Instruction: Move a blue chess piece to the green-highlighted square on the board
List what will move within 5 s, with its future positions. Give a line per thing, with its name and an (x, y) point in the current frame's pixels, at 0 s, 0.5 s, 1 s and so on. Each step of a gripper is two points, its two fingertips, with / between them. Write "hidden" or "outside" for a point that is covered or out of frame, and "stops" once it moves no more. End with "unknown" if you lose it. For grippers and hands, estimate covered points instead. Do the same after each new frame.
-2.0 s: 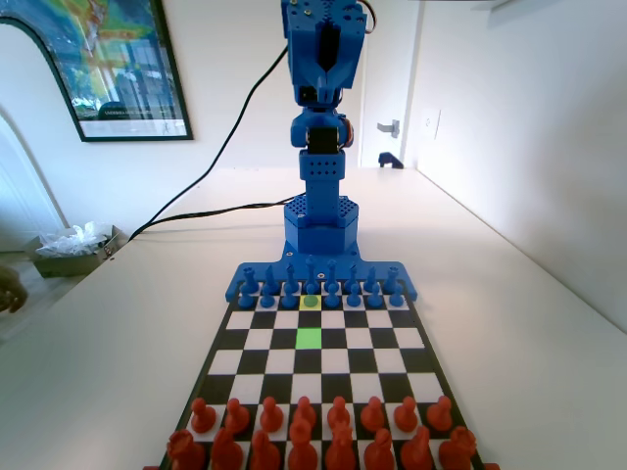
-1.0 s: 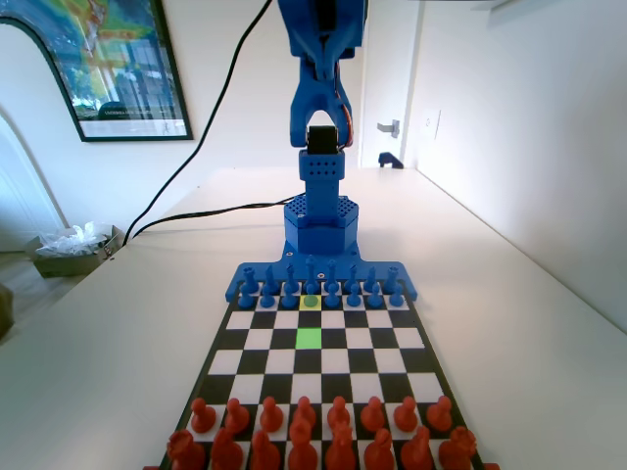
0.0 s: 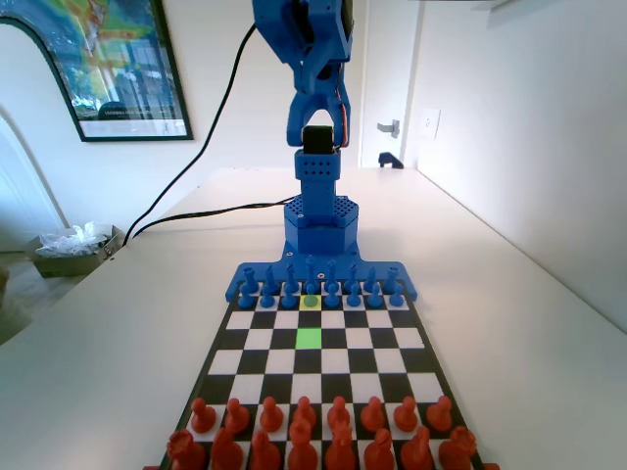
gripper: (294, 123)/(294, 123) (297, 124)/(298, 124) (297, 123)/(298, 123) (294, 128)/(295, 128) (289, 139)/(289, 139) (299, 140)/(299, 140) (307, 146)/(307, 146) (324, 178)/(325, 178) (318, 248)/(320, 249) (309, 282)/(312, 283) (312, 295)/(316, 296)

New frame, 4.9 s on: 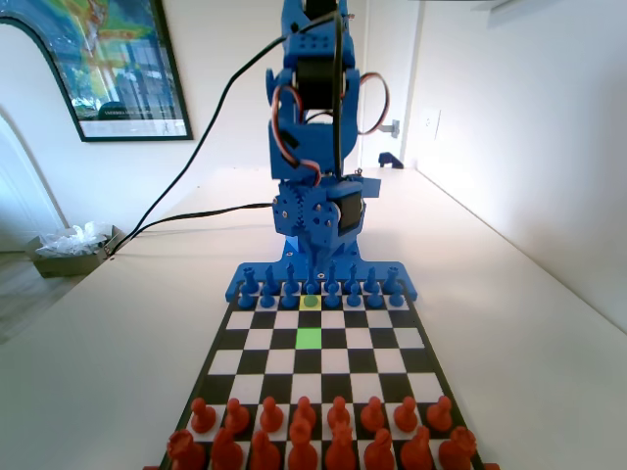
gripper: (312, 293)/(315, 294) (307, 306)/(311, 309) (298, 315)/(302, 318) (306, 310)/(310, 312) (303, 296)/(307, 299) (304, 296)/(308, 299) (302, 298)/(306, 302) (298, 307)/(302, 311) (301, 313)/(306, 317) (304, 310)/(307, 313) (301, 309)/(302, 311)

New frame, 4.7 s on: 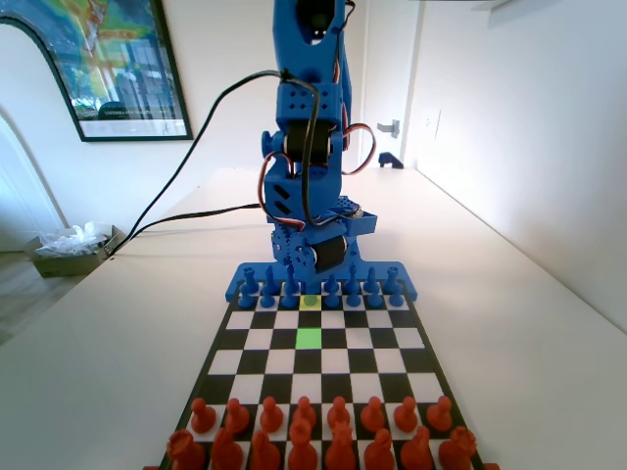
blue pawn: (311, 295) (308, 308) (306, 321) (306, 331) stops
gripper: (303, 309)/(304, 310) (298, 311)/(300, 313) (297, 337)/(299, 339) (297, 352)/(298, 354) (301, 352)/(307, 358) (297, 334)/(305, 342) (299, 282)/(301, 283) (323, 189)/(323, 189) (325, 156)/(325, 156) (330, 155)/(330, 155) (331, 134)/(331, 134)

